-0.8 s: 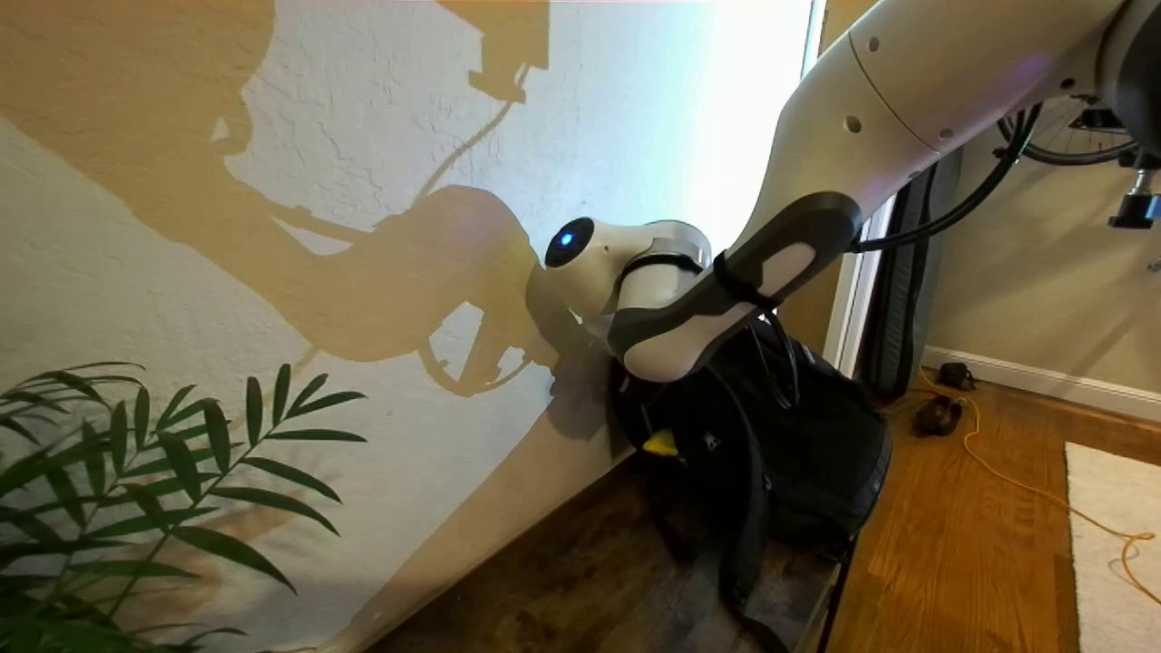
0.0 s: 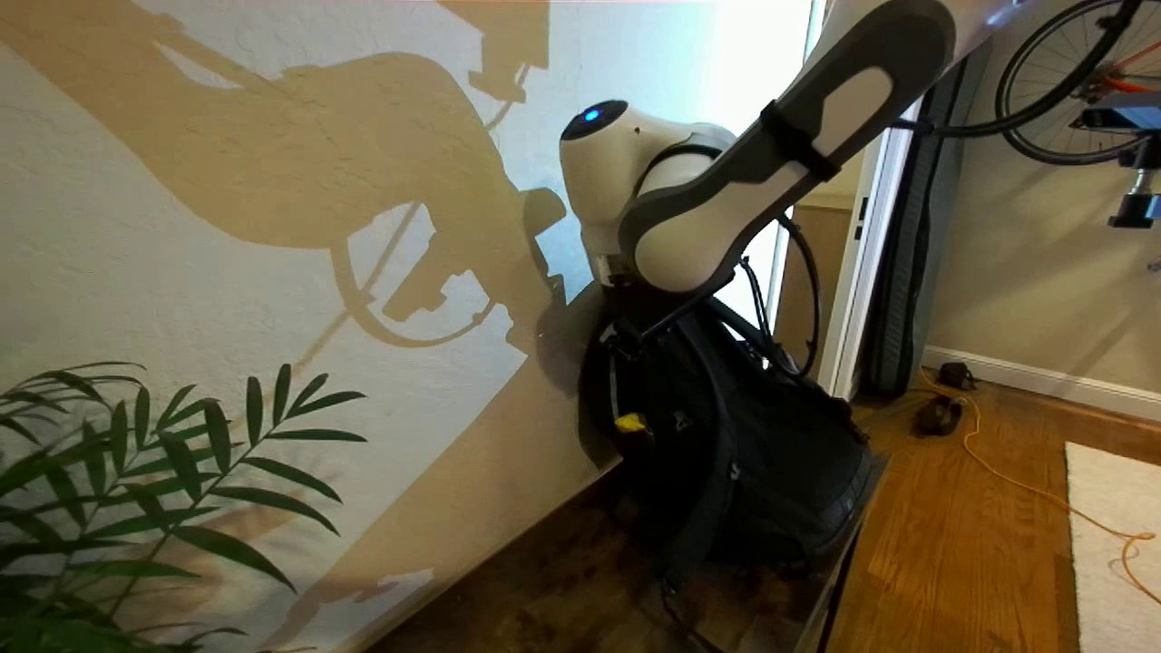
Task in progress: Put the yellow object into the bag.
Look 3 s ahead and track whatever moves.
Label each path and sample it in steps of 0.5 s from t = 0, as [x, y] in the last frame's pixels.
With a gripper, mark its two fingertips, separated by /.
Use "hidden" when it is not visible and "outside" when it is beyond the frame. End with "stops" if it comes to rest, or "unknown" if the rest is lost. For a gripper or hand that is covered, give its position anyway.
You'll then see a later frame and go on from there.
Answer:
black backpack: [729, 444] [714, 443] [699, 438] [698, 448] [702, 462] stops
gripper: [656, 359]/[647, 365] [648, 348]/[639, 353] [646, 322]/[637, 327] [647, 371]/[639, 376] [646, 393]/[622, 408] [639, 402]/[588, 430] [659, 405]/[605, 435]

